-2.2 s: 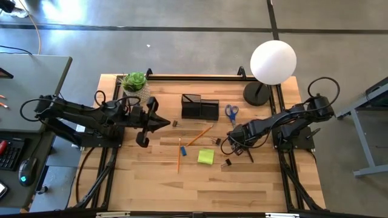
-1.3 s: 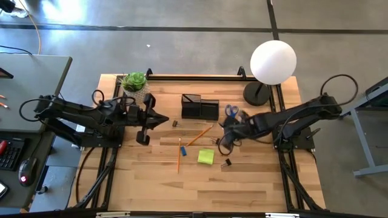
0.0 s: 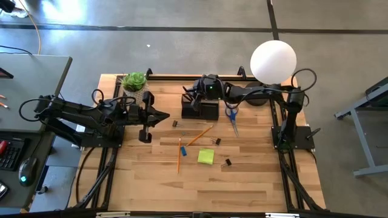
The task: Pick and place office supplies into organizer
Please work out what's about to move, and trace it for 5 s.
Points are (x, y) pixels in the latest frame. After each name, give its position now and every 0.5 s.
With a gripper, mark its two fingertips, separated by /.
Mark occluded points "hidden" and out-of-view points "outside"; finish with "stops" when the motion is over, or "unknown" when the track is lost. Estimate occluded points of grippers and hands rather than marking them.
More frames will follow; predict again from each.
robot's right gripper: (186, 93)/(187, 92) (186, 94)/(188, 91) (181, 113)/(181, 109) (175, 125)/(176, 118) (173, 129)/(174, 121) (174, 129)/(176, 121) (176, 129)/(177, 124) (179, 119)/(180, 114) (185, 115)/(185, 109) (187, 115)/(188, 110) (188, 118)/(189, 111)

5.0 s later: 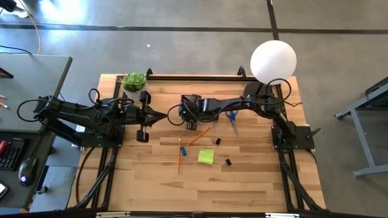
robot's right gripper: (188, 118)/(189, 111) (186, 118)/(187, 112) (194, 134)/(194, 127) (193, 147)/(192, 139) (193, 148)/(191, 141) (206, 140)/(205, 133) (217, 144)/(218, 138) (220, 143)/(222, 135) (222, 145)/(223, 135) (221, 143)/(222, 136) (221, 140)/(222, 134)

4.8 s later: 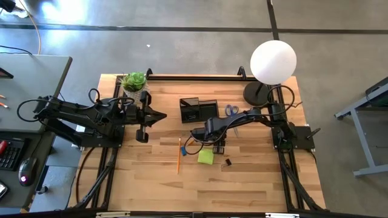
robot's right gripper: (222, 141)/(223, 136) (203, 130)/(204, 124) (190, 116)/(190, 109) (189, 113)/(190, 106) (191, 113)/(192, 106) (194, 116)/(195, 107) (207, 127)/(208, 119) (222, 142)/(223, 135) (206, 154)/(206, 148) (197, 142)/(197, 138) (207, 135)/(207, 131)

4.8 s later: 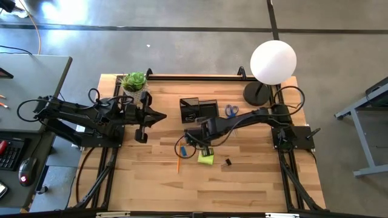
robot's right gripper: (201, 140)/(201, 136) (212, 142)/(212, 139) (231, 130)/(232, 128) (235, 116)/(240, 111) (236, 116)/(240, 113) (236, 126)/(239, 122) (231, 126)/(236, 121) (229, 124)/(234, 120) (228, 126)/(232, 123) (229, 127)/(233, 124) (230, 127)/(231, 126)

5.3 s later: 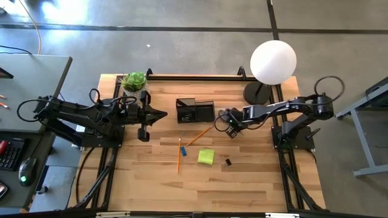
blue-handled scissors: (230, 120) (221, 102) (198, 94) (189, 94) (181, 94) (181, 99) (181, 103) stops
robot's right gripper: (234, 127)/(236, 125) (224, 110)/(224, 109) (199, 101)/(200, 100) (185, 97)/(186, 95) (183, 101)/(184, 99) (185, 104)/(186, 102) (184, 104)/(187, 98) (196, 121)/(198, 115) (215, 123)/(217, 118) (221, 136)/(223, 132) (227, 134)/(228, 131)

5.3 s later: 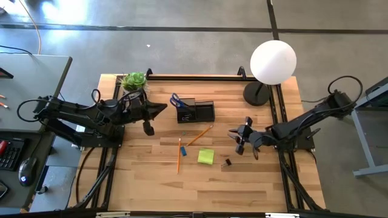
orange pencil: (179, 156) (179, 156) (179, 156) (179, 156) (179, 156) (179, 156) (176, 156) (175, 155) (171, 152) hidden hidden
robot's left gripper: (168, 105)/(168, 105) (177, 114)/(177, 114) (176, 134)/(177, 135) (178, 140)/(181, 143) (180, 140)/(182, 141) (179, 142)/(181, 143) (178, 142)/(180, 143) (178, 142)/(180, 144) (177, 143)/(178, 143) (183, 135)/(183, 135) (190, 110)/(190, 110)

